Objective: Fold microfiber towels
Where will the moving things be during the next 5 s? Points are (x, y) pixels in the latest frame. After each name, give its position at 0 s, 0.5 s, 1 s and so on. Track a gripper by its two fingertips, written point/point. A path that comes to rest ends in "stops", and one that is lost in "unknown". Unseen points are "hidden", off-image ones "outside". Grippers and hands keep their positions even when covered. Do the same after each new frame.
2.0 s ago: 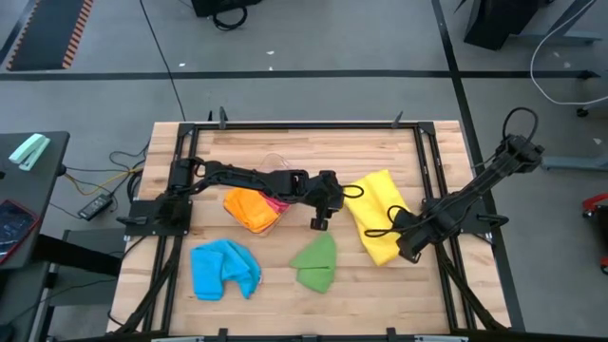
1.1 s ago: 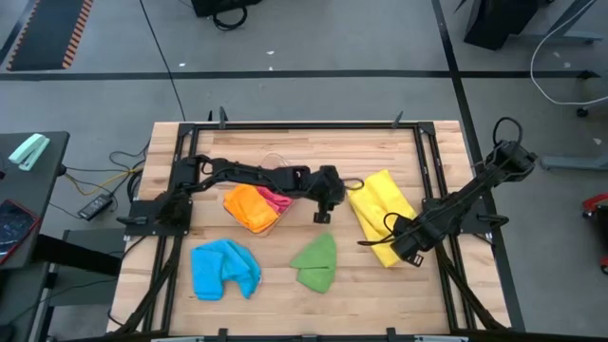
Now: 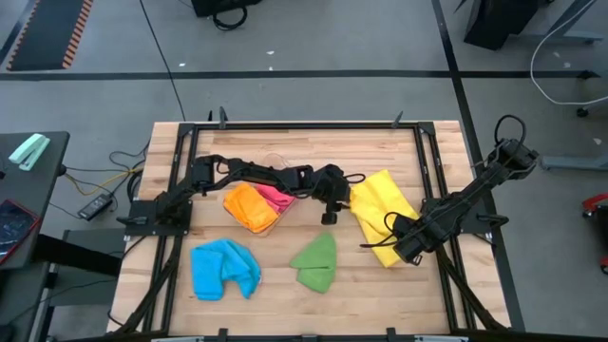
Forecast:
yellow microfiber towel: (383, 216) (376, 219) (368, 231) (366, 228) (364, 222) (362, 218) (361, 213) stops
robot's left gripper: (351, 202)/(350, 208) (339, 224)/(339, 225) (326, 241)/(326, 242) (336, 206)/(336, 207) (338, 194)/(338, 195) (349, 193)/(348, 194) (340, 181)/(340, 183) (341, 188)/(341, 188) (339, 188)/(339, 189) (333, 187)/(333, 187) (331, 190)/(331, 191)
robot's right gripper: (416, 238)/(416, 237) (405, 242)/(405, 240) (396, 259)/(396, 257) (406, 231)/(407, 230) (406, 224)/(406, 222) (406, 225)/(407, 224) (405, 229)/(405, 227) (402, 222)/(403, 221) (403, 216)/(403, 215) (402, 217)/(403, 214) (401, 220)/(404, 210)

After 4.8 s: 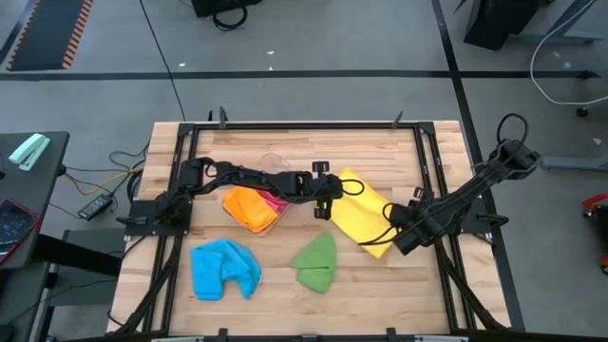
yellow microfiber towel: (361, 212) (362, 212) (356, 212) (354, 207) (354, 205) (353, 200) (352, 194) (352, 189) (358, 190) (366, 196) (370, 198)
robot's left gripper: (334, 187)/(334, 189) (327, 201)/(326, 205) (316, 205)/(316, 209) (320, 216)/(320, 218) (322, 216)/(322, 218) (319, 210)/(318, 212) (320, 212)/(320, 214) (312, 210)/(312, 211) (303, 205)/(303, 206) (303, 205)/(303, 206) (325, 211)/(324, 217)
robot's right gripper: (407, 218)/(410, 210) (383, 229)/(385, 218) (372, 228)/(375, 218) (375, 214)/(377, 204) (371, 217)/(372, 207) (377, 230)/(381, 221) (386, 195)/(391, 188) (346, 209)/(349, 200) (326, 213)/(328, 203) (369, 236)/(367, 226) (368, 234)/(369, 223)

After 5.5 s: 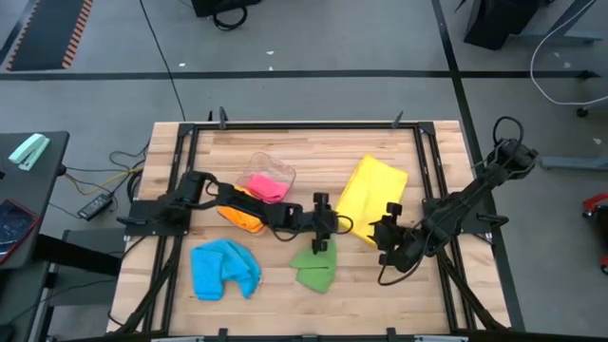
robot's left gripper: (338, 213)/(338, 225) (341, 214)/(341, 226) (338, 208)/(338, 216) (334, 213)/(333, 214) (335, 211)/(334, 219) (333, 203)/(334, 214) (334, 207)/(334, 209) (331, 212)/(331, 213) (327, 217)/(326, 218) (320, 219)/(319, 220) (320, 219)/(319, 220)
robot's right gripper: (368, 235)/(370, 224) (367, 235)/(369, 224) (367, 235)/(369, 224) (366, 238)/(368, 227) (366, 240)/(367, 228) (365, 240)/(367, 229) (365, 240)/(367, 229) (365, 240)/(367, 229) (366, 242)/(367, 230) (359, 250)/(359, 238) (358, 253)/(356, 239)

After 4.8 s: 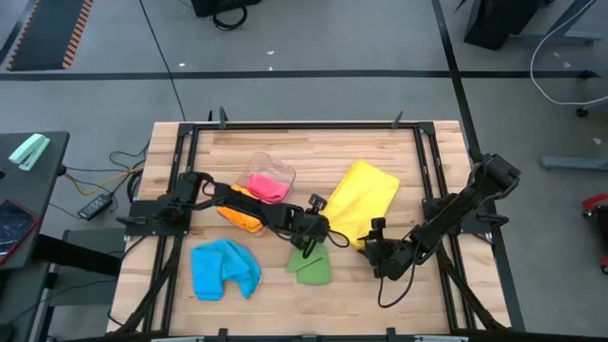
yellow microfiber towel: (361, 203) (361, 203) (361, 203) (362, 201) (364, 197) (364, 197) (362, 200) (359, 210) (355, 219) stops
robot's left gripper: (320, 219)/(319, 219) (320, 219)/(319, 220) (320, 219)/(319, 220) (327, 217)/(324, 224) (331, 220)/(328, 232) (330, 218)/(328, 228) (328, 222)/(327, 223) (329, 244)/(328, 245) (331, 236)/(331, 238) (335, 228)/(334, 229) (334, 227)/(334, 228)
robot's right gripper: (358, 250)/(358, 239) (357, 254)/(355, 238) (358, 244)/(357, 235) (358, 240)/(358, 239) (354, 230)/(354, 230) (356, 227)/(356, 227) (358, 232)/(358, 231) (364, 256)/(364, 256) (368, 258)/(368, 257) (372, 247)/(372, 247) (374, 239)/(374, 237)

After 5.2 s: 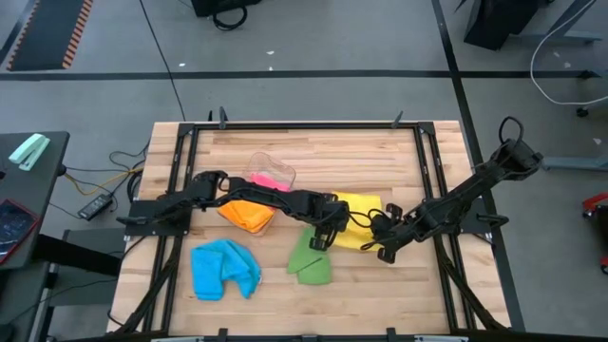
robot's left gripper: (333, 226)/(333, 228) (334, 219)/(333, 223) (341, 209)/(336, 223) (335, 215)/(333, 225) (334, 216)/(332, 225) (335, 217)/(333, 226) (337, 220)/(333, 229) (336, 224)/(332, 233) (335, 228)/(330, 240) (341, 235)/(335, 249) (342, 235)/(337, 248)
robot's right gripper: (373, 238)/(374, 234) (375, 236)/(377, 227) (380, 233)/(382, 224) (369, 234)/(371, 224) (378, 234)/(380, 225) (371, 232)/(373, 223) (367, 247)/(366, 236) (362, 261)/(359, 245) (360, 269)/(356, 250) (360, 256)/(358, 239) (361, 243)/(360, 233)

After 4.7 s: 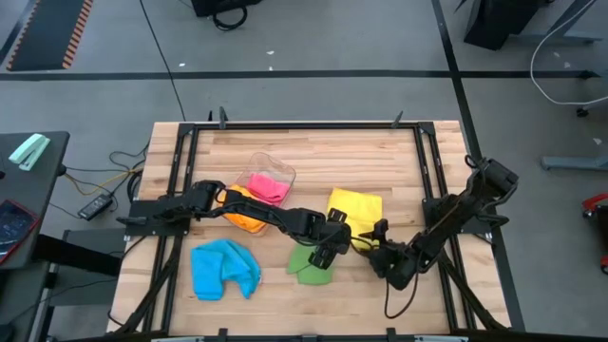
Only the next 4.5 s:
robot's left gripper: (342, 235)/(336, 248) (342, 235)/(337, 248) (345, 234)/(341, 248) (342, 227)/(339, 239) (338, 230)/(337, 231) (337, 230)/(337, 230) (336, 229)/(336, 230) (335, 229)/(335, 230) (338, 234)/(337, 235) (342, 225)/(339, 237)
robot's right gripper: (361, 249)/(359, 233) (361, 240)/(361, 234) (358, 237)/(358, 235) (357, 240)/(357, 238) (362, 247)/(362, 243) (354, 252)/(355, 237) (350, 245)/(353, 231) (360, 244)/(362, 232) (364, 248)/(364, 246) (371, 246)/(371, 245)

